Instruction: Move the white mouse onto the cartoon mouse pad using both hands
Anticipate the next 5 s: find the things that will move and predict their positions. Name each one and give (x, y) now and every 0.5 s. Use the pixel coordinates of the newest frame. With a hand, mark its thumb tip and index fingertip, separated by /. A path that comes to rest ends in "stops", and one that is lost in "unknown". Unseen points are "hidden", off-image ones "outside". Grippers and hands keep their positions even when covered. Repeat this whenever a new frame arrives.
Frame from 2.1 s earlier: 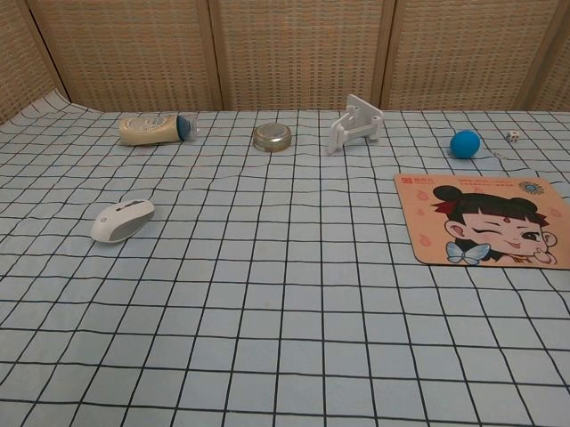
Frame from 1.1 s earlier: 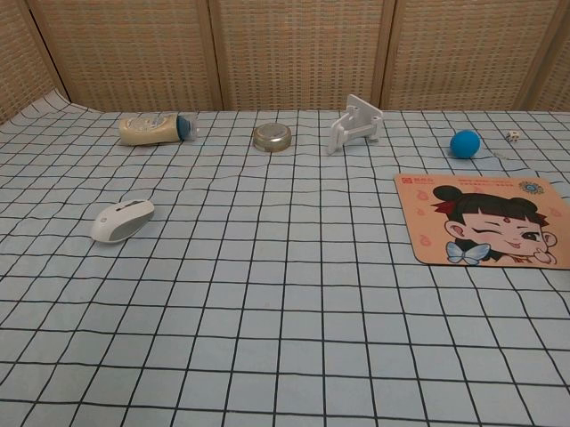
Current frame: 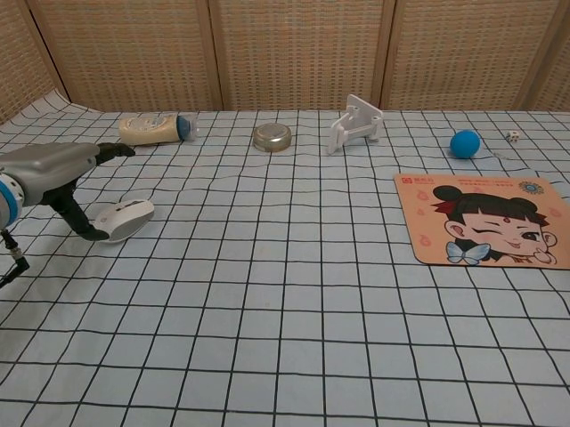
white computer mouse: (123, 221) (123, 221) (125, 215) (126, 211) (124, 210) (124, 210) (124, 210) (126, 210) (143, 202) (203, 197) (286, 214)
left robot hand: (107, 237)/(134, 154) (120, 237)/(145, 165) (114, 234)/(139, 165) (103, 226)/(125, 165) (91, 219)/(110, 171) (106, 226)/(122, 186) (110, 229)/(125, 191) (113, 230)/(130, 193) (128, 221)/(146, 184) (188, 218)/(206, 178) (271, 236)/(288, 194)

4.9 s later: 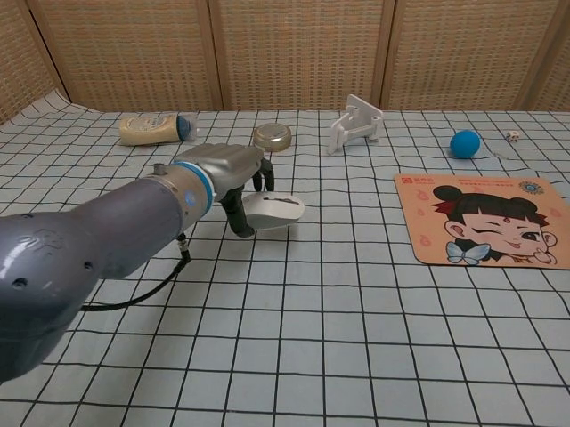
white computer mouse: (268, 211) (336, 221) (365, 239) (376, 253) stops
left robot hand: (253, 233)/(270, 191) (320, 244)/(338, 201) (349, 262)/(366, 218) (360, 268)/(377, 221) (309, 240)/(327, 176) (148, 193)/(182, 113) outside outside outside outside outside
right robot hand: outside outside outside outside outside outside outside (467, 223)/(432, 128) (386, 272)/(363, 201) (373, 283)/(354, 218) (375, 281)/(359, 228)

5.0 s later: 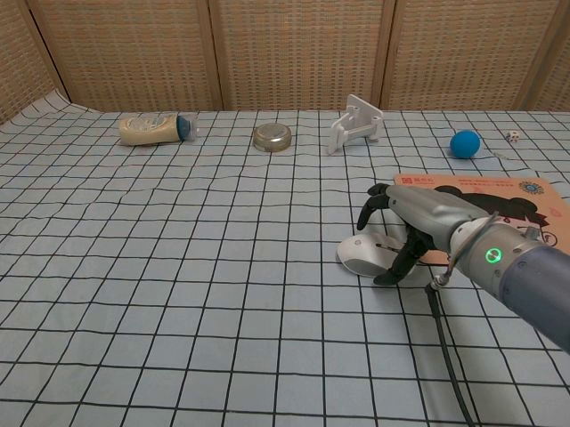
white computer mouse: (376, 255) (379, 255) (405, 222) (475, 192) (512, 199) (500, 213) (489, 210) (489, 205) (486, 219) stops
right robot hand: (375, 281)/(359, 229) (375, 274)/(365, 231) (403, 242)/(386, 199) (483, 211)/(448, 179) (528, 215)/(480, 192) (521, 224)/(468, 211) (512, 217)/(460, 208) (514, 208)/(439, 195) (516, 212)/(428, 185) (537, 202)/(441, 143) outside

